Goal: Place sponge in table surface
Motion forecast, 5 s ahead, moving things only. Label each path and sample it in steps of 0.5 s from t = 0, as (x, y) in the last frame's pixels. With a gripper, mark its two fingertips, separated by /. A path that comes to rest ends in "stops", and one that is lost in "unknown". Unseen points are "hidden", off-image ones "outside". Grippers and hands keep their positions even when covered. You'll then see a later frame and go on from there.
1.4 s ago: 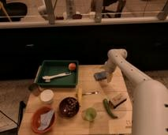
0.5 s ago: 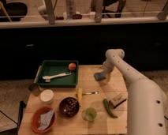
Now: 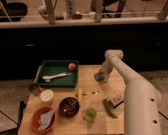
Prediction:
blue sponge: (100, 76) (101, 76) (102, 76) (103, 76) (103, 75) (104, 75) (103, 75) (103, 75) (102, 75) (102, 76) (101, 77)
robot's right gripper: (105, 82)/(100, 75) (102, 78)/(102, 77) (102, 78)/(102, 77) (103, 77)/(102, 76) (105, 76)/(104, 75) (106, 75)/(105, 74) (105, 75)/(105, 74) (104, 75)/(104, 74) (102, 75)/(102, 74) (100, 76)/(100, 76) (99, 77)/(98, 76)

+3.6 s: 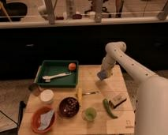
blue sponge: (103, 75) (102, 76) (102, 76) (101, 77) (101, 78) (100, 79) (100, 79) (99, 80) (99, 81) (98, 82) (98, 82)
robot's right gripper: (104, 75)/(103, 74) (102, 75)/(102, 75) (100, 77)/(100, 76) (98, 77)/(98, 77) (98, 78)/(97, 77) (98, 78)/(97, 78) (98, 79)/(97, 78) (98, 80)/(97, 79) (98, 80)/(97, 80) stops

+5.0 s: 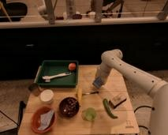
blue sponge: (98, 82) (98, 83) (98, 84) (98, 84) (99, 85) (99, 85) (99, 86) (99, 86) (99, 87) stops
robot's right gripper: (98, 82)/(97, 81) (98, 82)/(97, 81) (98, 82)/(97, 82) (98, 83)/(97, 82) (98, 83)/(97, 83) (98, 84)/(97, 83) (99, 85)/(97, 84) (99, 85)/(97, 84) (100, 86)/(97, 84) (101, 87)/(97, 85) (102, 88)/(97, 85)

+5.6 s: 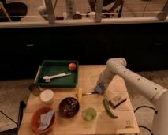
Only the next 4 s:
robot's right gripper: (102, 89)/(96, 85) (103, 90)/(96, 85) (101, 88)/(98, 86) (101, 88)/(99, 86) (102, 89)/(98, 86) (102, 89)/(98, 86) (101, 88)/(98, 86) (104, 90)/(95, 84) (107, 91)/(93, 82)

